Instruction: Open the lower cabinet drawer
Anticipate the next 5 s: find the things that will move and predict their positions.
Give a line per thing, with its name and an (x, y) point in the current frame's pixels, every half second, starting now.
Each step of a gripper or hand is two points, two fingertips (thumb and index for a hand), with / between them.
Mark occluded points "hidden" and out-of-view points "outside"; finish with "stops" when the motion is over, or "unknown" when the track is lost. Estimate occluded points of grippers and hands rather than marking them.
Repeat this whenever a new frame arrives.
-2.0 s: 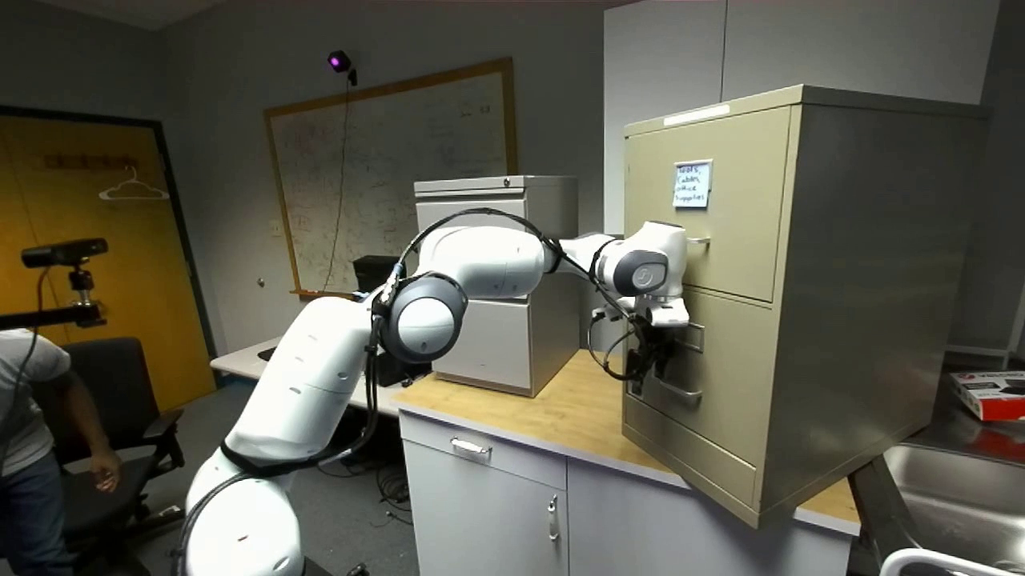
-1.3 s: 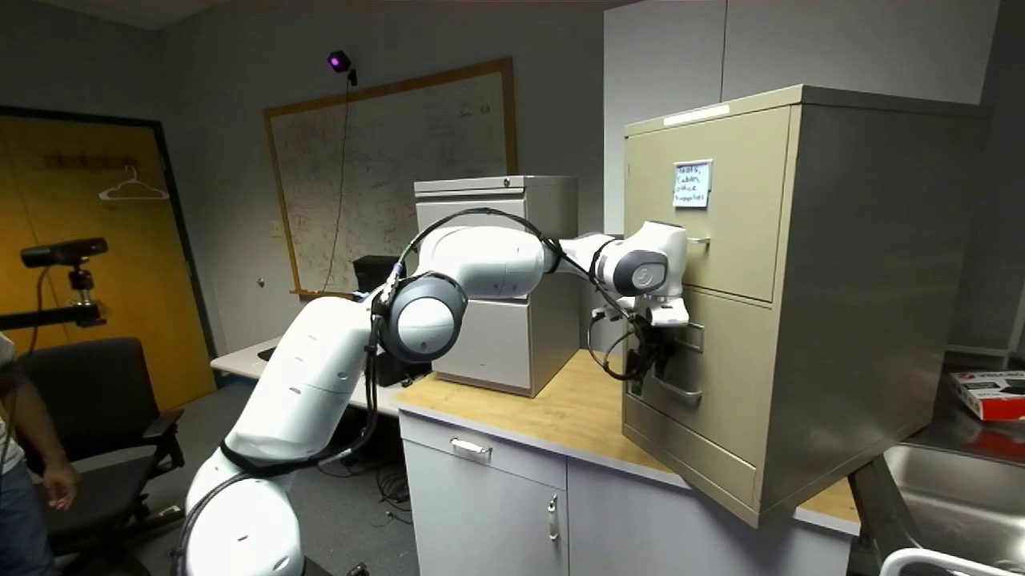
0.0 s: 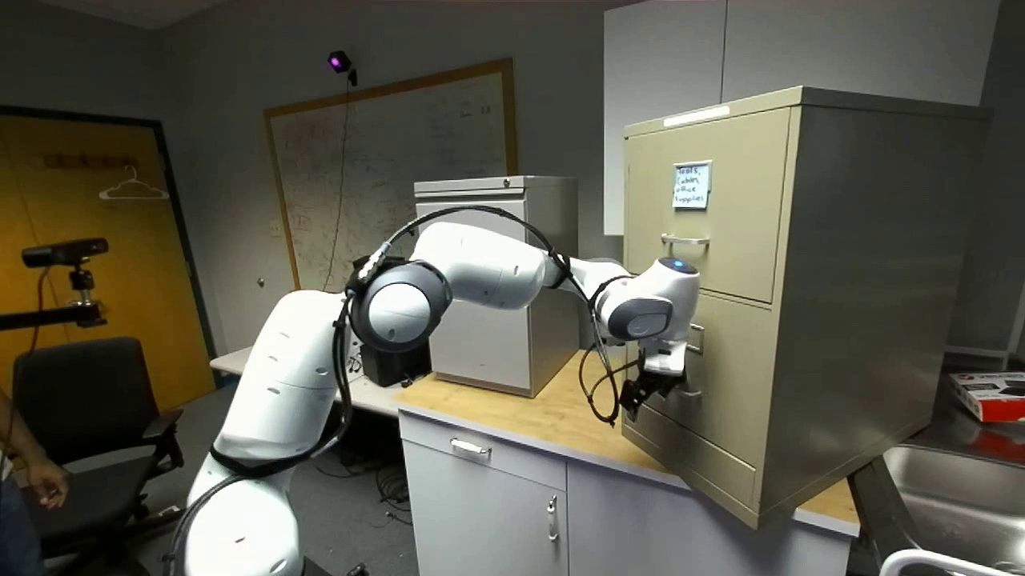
human hand: (66, 490)/(58, 507) (66, 490)/(58, 507) (66, 488)/(58, 507) (69, 479)/(62, 497) (70, 470)/(62, 488) (78, 470)/(71, 488) (80, 467)/(74, 485) (73, 473)/(65, 491) stops
gripper: (632, 418)/(661, 403) (634, 439)/(672, 423) (634, 438)/(675, 417) (650, 404)/(687, 376) (655, 372)/(688, 342) (649, 374)/(680, 349) (641, 401)/(675, 381) (642, 408)/(675, 390) (641, 406)/(669, 391) (653, 401)/(669, 391) (652, 401)/(669, 392)

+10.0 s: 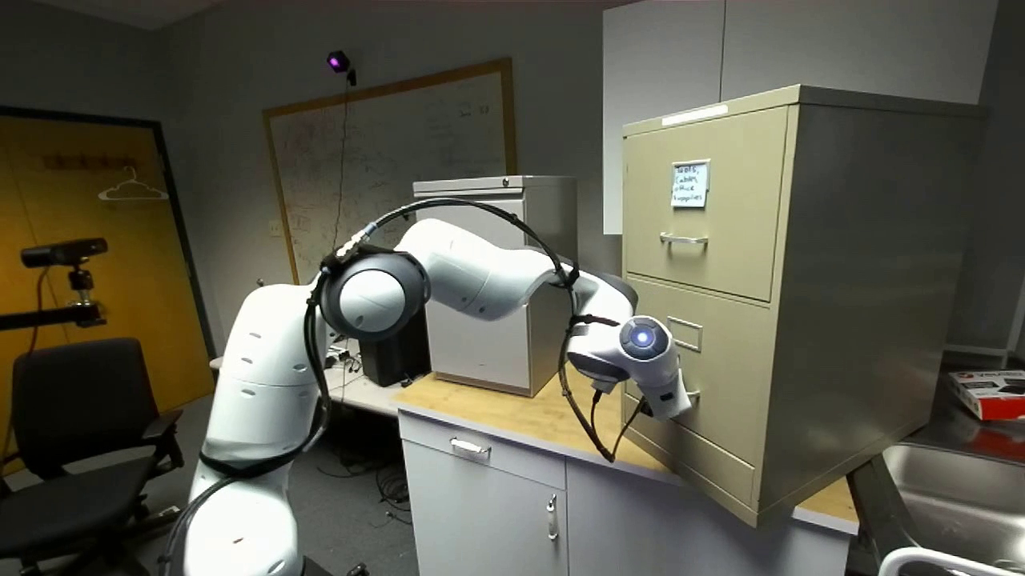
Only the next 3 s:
beige metal file drawer: (694, 370) (688, 373) (679, 384) (664, 393) (652, 400) (645, 405) (642, 406)
gripper: (657, 404)/(665, 385) (644, 407)/(654, 388) (617, 417)/(628, 398) (583, 430)/(595, 411) (547, 442)/(561, 422) (532, 447)/(546, 427) (531, 447)/(545, 427)

